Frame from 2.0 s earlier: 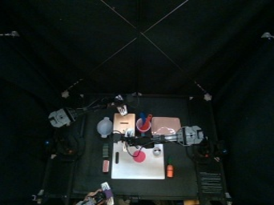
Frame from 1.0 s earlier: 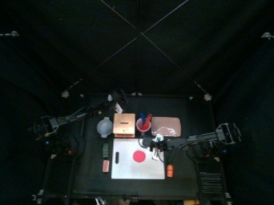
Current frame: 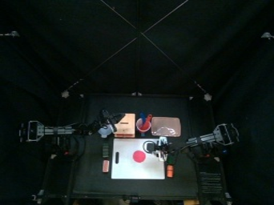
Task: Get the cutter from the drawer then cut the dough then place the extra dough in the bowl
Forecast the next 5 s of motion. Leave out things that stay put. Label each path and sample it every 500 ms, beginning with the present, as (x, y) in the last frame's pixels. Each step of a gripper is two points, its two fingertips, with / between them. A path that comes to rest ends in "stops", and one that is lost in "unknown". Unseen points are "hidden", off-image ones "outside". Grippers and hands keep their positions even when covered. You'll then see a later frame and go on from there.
metal dough cutter: (157, 151) hidden hidden hidden hidden hidden hidden hidden (139, 155) stops
left gripper: (125, 115)/(125, 113) (125, 123)/(124, 122) (121, 129)/(121, 128) (119, 129)/(119, 128) (119, 129)/(119, 128) (118, 129)/(118, 128) (118, 129)/(118, 128) (119, 130)/(119, 129) (123, 135)/(123, 134) (129, 147)/(130, 143) (134, 156)/(135, 148)
right gripper: (157, 155)/(157, 148) (155, 154)/(155, 148) (145, 155)/(145, 150) (140, 157)/(140, 152) (140, 158)/(140, 153) (140, 158)/(140, 153) (139, 158)/(139, 152) (139, 158)/(139, 150) (140, 155)/(140, 147) (141, 152)/(140, 144) (141, 156)/(141, 148)

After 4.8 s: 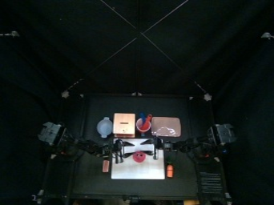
left gripper: (133, 153)/(134, 146) (134, 159)/(135, 151) (135, 159)/(136, 151) (135, 158)/(136, 151) (136, 158)/(136, 152) (136, 157)/(136, 152) stops
right gripper: (141, 151)/(140, 144) (142, 162)/(143, 154) (142, 160)/(142, 152) (142, 160)/(142, 152) (142, 160)/(142, 153) (142, 158)/(142, 153) stops

